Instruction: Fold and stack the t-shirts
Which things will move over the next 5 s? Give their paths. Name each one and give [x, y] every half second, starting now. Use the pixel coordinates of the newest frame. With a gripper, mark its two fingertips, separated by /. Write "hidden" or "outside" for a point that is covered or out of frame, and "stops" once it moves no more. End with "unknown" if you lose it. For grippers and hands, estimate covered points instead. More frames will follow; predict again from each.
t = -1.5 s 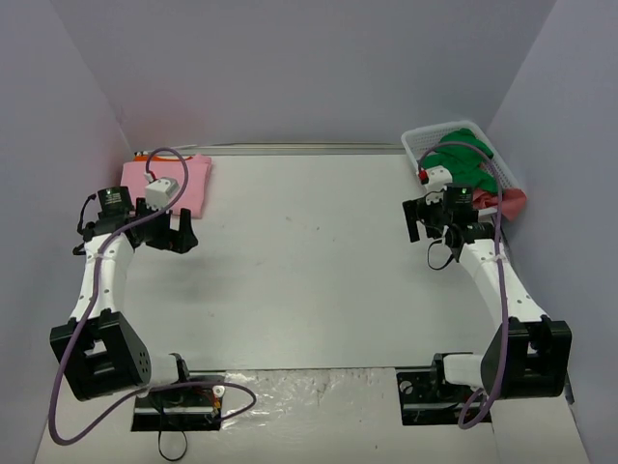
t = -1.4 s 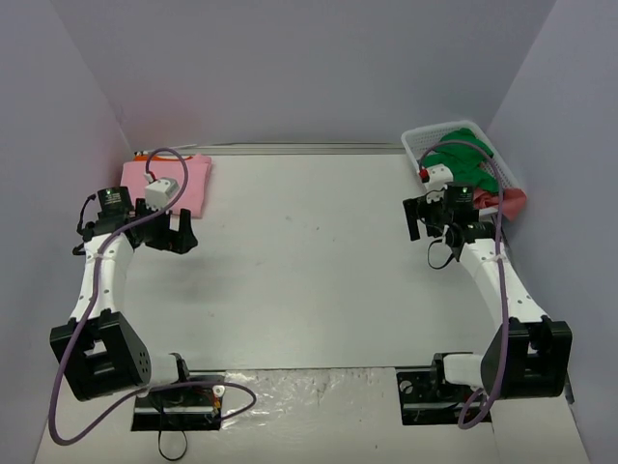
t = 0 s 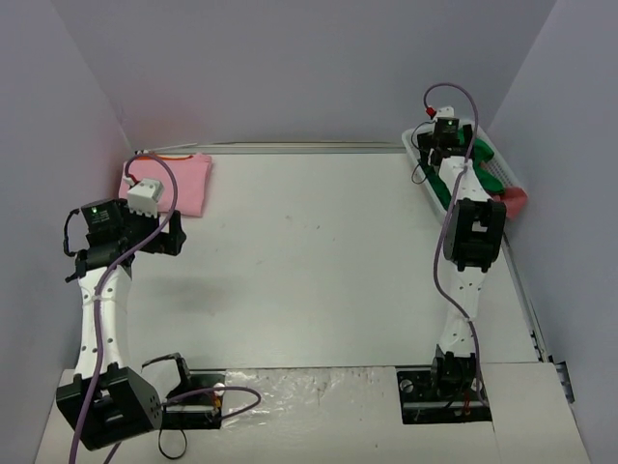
green t-shirt: [462, 165] [462, 167] [462, 168] [457, 164] [437, 141] [405, 161] [375, 196] [354, 250] [347, 270] stops
robot's left gripper: [150, 230]/[183, 237] [153, 230]/[185, 237] [154, 230]/[186, 237] [152, 230]/[184, 237] [152, 229]/[184, 236] [152, 228]/[184, 236] [156, 227]/[188, 236] [159, 227]/[190, 237] [171, 237]/[198, 245] stops
robot's right gripper: [434, 160]/[464, 154] [439, 169]/[450, 168] [446, 166]/[446, 166] [445, 135]/[445, 135] [438, 89]/[439, 89] [428, 84]/[429, 84] [381, 140]/[391, 132] [348, 240]/[358, 212] [339, 275]/[346, 251] [339, 280]/[345, 261] [351, 261]/[359, 242]

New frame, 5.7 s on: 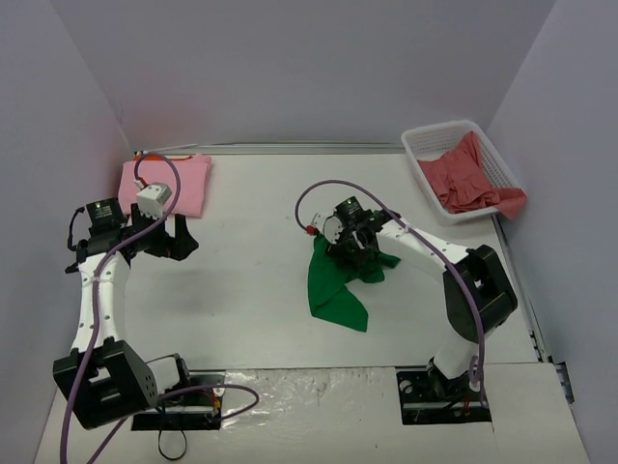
green t-shirt: [346, 273] [355, 270] [372, 264] [385, 265] [385, 266] [385, 265] [366, 249] [337, 228] [365, 280] [360, 281] [359, 281]
robot's left gripper: [169, 238]/[196, 245] [180, 236]/[206, 246] [250, 219]/[266, 236] [310, 247]/[325, 248] [350, 244]/[361, 237] [369, 247]/[369, 247] [327, 193]/[327, 193] [310, 230]/[315, 239] [331, 295]/[328, 309] [312, 248]/[323, 253] [312, 248]/[326, 252]
robot's right gripper: [352, 266]/[357, 254] [373, 238]/[373, 238] [421, 241]/[421, 241] [438, 242]/[438, 242] [431, 245]/[431, 245] [426, 246]/[426, 246] [416, 218]/[416, 218] [412, 216]/[412, 216] [415, 235]/[415, 235] [411, 241]/[411, 241] [407, 248]/[407, 248]

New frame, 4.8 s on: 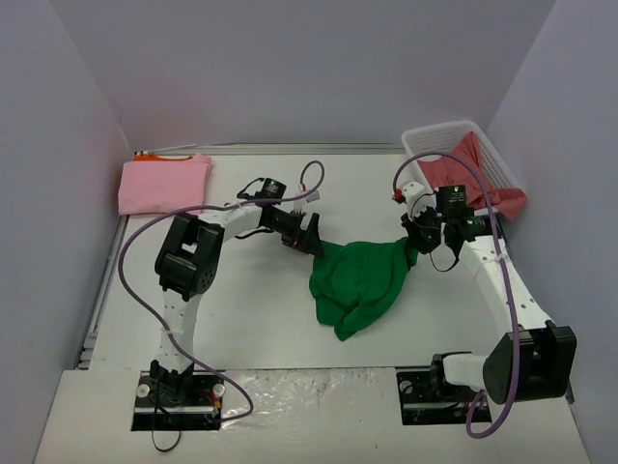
green t-shirt: [360, 281] [358, 281] [357, 281] [339, 245] [318, 210] [311, 215] [310, 220] [306, 200] [305, 198] [310, 230] [311, 211]
robot's left gripper: [312, 253]/[325, 257] [318, 244]/[331, 247] [328, 253]/[331, 254] [304, 246]/[304, 246] [193, 176]/[193, 176] [193, 201]/[193, 201] [175, 193]/[175, 193] [163, 166]/[163, 166] [160, 165]/[160, 165] [157, 182]/[157, 182] [185, 175]/[185, 175]
robot's right gripper: [410, 244]/[410, 244] [403, 249]/[403, 249] [400, 252]/[400, 252] [407, 244]/[407, 244] [424, 188]/[424, 188] [424, 193]/[424, 193] [425, 195]/[425, 195] [438, 144]/[438, 144] [441, 156]/[441, 156] [455, 168]/[455, 168] [420, 155]/[420, 155]

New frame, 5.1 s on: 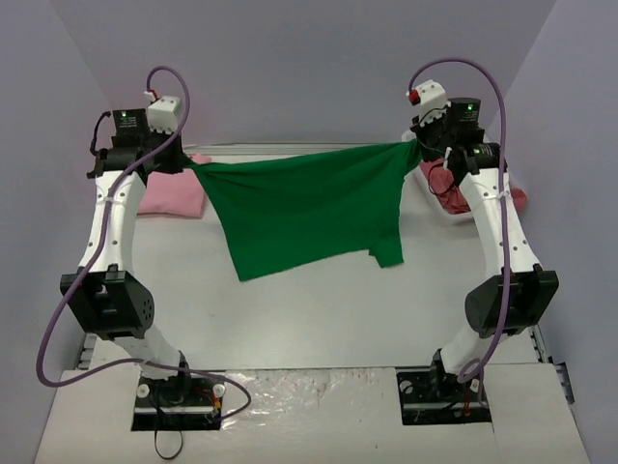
green t-shirt: [311, 205] [307, 237] [307, 251] stops
robot's left gripper: [184, 161]/[184, 161] [169, 201]/[179, 208] [194, 223]/[210, 243] [209, 195]/[223, 196] [225, 183]/[238, 183] [248, 189]/[258, 189] [248, 193]/[248, 193] [246, 199]/[246, 199] stops
robot's right gripper: [421, 143]/[421, 143] [424, 194]/[452, 174] [412, 205]/[438, 185] [393, 189]/[409, 180] [386, 194]/[401, 186] [387, 196]/[401, 188] [386, 206]/[399, 199] [373, 199]/[381, 196] [370, 200]/[376, 196] [377, 201]/[379, 200] [385, 202]/[388, 201]

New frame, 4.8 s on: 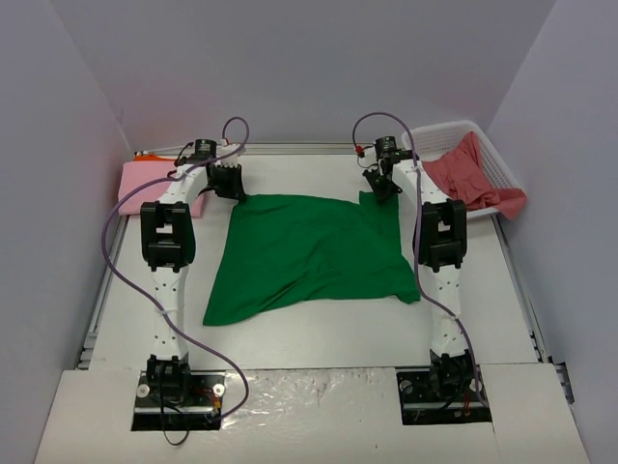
robot's right gripper: [380, 201]/[381, 200] [387, 202]/[391, 200] [389, 196]/[394, 194] [387, 195]/[391, 193] [385, 204]/[389, 202] [388, 207]/[392, 205] [386, 207]/[391, 204] [384, 207]/[389, 205] stops

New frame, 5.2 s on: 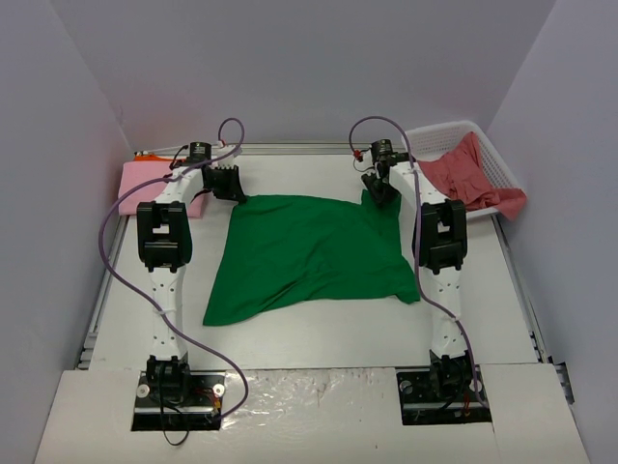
green t-shirt: [309, 251] [312, 251] [315, 250] [316, 250] [314, 251] [313, 252] [313, 252] [313, 252] [313, 252] [308, 245] [295, 225]
robot's left gripper: [247, 200]/[247, 200] [248, 200]/[248, 200] [248, 200]/[248, 200] [248, 200]/[248, 200] [246, 206]/[246, 206] [243, 203]/[243, 203] [243, 205]/[243, 205] [243, 206]/[243, 206] [243, 207]/[243, 207] [241, 207]/[241, 207] [216, 174]/[216, 174]
robot's right gripper: [382, 205]/[387, 202] [393, 204]/[399, 201] [398, 204]/[398, 204] [402, 205]/[402, 205] [401, 195]/[401, 195] [399, 198]/[400, 198] [389, 208]/[393, 206] [385, 207]/[389, 205] [388, 207]/[390, 206] [389, 207]/[389, 207] [400, 164]/[400, 164]

